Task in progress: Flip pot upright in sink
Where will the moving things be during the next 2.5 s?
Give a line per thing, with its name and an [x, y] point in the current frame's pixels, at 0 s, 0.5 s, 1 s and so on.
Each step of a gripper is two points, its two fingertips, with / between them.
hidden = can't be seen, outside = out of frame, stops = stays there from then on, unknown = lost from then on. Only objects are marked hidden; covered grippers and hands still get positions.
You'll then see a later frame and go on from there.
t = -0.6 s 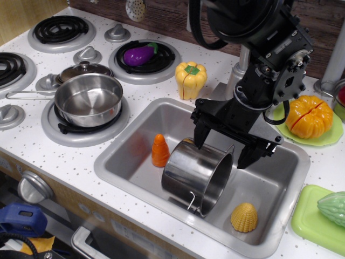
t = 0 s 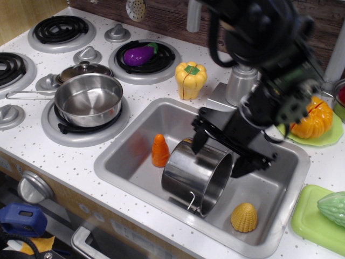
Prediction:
steel pot: [197, 177] [197, 177] [197, 176] [194, 173] [206, 172] [205, 175]
black robot gripper: [195, 153]/[233, 176] [188, 156]/[217, 184] [185, 154]/[210, 185] [176, 149]/[194, 165] [172, 155]/[181, 161] [171, 160]/[180, 166]

